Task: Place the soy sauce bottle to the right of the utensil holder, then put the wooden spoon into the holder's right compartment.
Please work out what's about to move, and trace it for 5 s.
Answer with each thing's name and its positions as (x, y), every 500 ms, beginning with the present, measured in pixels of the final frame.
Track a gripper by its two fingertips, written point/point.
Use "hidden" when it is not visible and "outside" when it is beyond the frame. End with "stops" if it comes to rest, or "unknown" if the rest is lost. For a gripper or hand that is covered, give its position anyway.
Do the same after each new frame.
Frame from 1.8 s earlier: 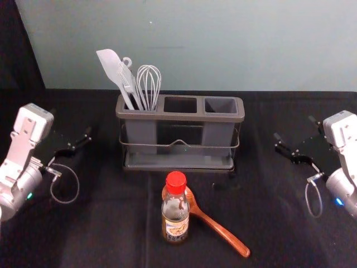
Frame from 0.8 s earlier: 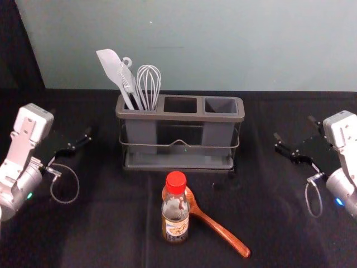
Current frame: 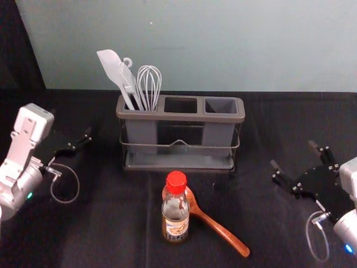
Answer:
soy sauce bottle with red cap: (176, 210) (176, 210) (176, 210) (176, 210) (176, 209) (178, 207) (181, 204) (213, 194) (256, 181) (281, 175) (281, 161)
robot's right gripper: (275, 164)/(311, 144) (240, 185)/(275, 160) (205, 208)/(239, 178) (173, 204)/(206, 174) (152, 193)/(184, 164) (156, 186)/(175, 170) (167, 177)/(180, 165) (204, 165)/(217, 154) (253, 150)/(266, 142) (283, 143)/(297, 136) (284, 143)/(297, 136)

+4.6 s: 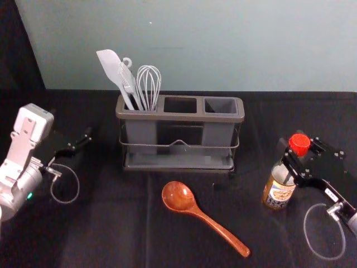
soy sauce bottle with red cap: (285, 174) (280, 158) (275, 142) (269, 127) (263, 127) (258, 129) (255, 131) stops
robot's right gripper: (283, 143)/(297, 136) (283, 143)/(297, 136) (275, 120)/(288, 113) (268, 96)/(280, 91) (261, 97)/(273, 92) (257, 99)/(269, 95) (252, 99)/(274, 91) (256, 94)/(289, 81) (232, 131)/(265, 113) (192, 171)/(222, 149) (178, 187)/(206, 165)

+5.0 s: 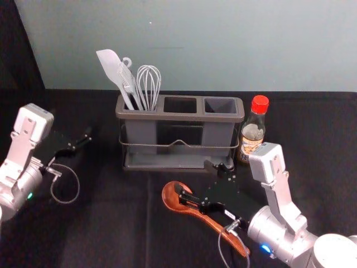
wooden spoon: (201, 215) (201, 215) (201, 215) (201, 215) (201, 215) (201, 215) (201, 215) (201, 215) (202, 213) (213, 193) (233, 149)
robot's right gripper: (178, 187)/(206, 165) (178, 187)/(206, 165) (180, 191)/(208, 170) (177, 202)/(205, 180) (166, 202)/(194, 181) (164, 207)/(191, 186) (164, 209)/(191, 187) (166, 210)/(192, 188) (166, 209)/(189, 190) (175, 187)/(199, 168) (206, 125)/(237, 108)

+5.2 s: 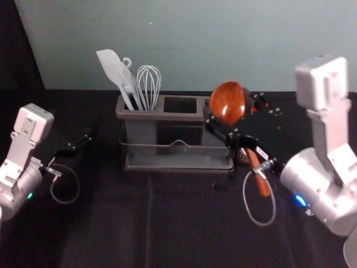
wooden spoon: (240, 131) (252, 119) (252, 121) (247, 112) (232, 84) (221, 61) (221, 56) (222, 68) (222, 86) (218, 97) (215, 101)
robot's right gripper: (209, 111)/(243, 93) (224, 101)/(261, 81) (226, 106)/(262, 86) (225, 105)/(261, 85) (204, 75)/(236, 49) (192, 50)/(221, 22) (194, 37)/(224, 14) (207, 48)/(236, 32) (208, 66)/(235, 51) (203, 77)/(230, 62) (201, 82)/(228, 66)

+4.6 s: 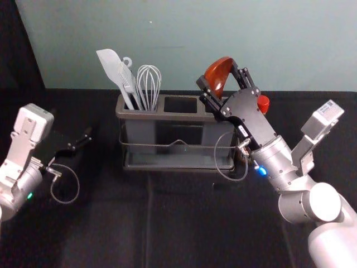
wooden spoon: (218, 99) (214, 102) (212, 104) stops
robot's right gripper: (203, 79)/(229, 63) (201, 82)/(228, 66) (209, 67)/(243, 49) (246, 20)/(287, 0) (284, 16)/outside (286, 61)/(322, 48) (283, 88)/(316, 78) (277, 99)/(310, 89) (275, 103)/(307, 92) stops

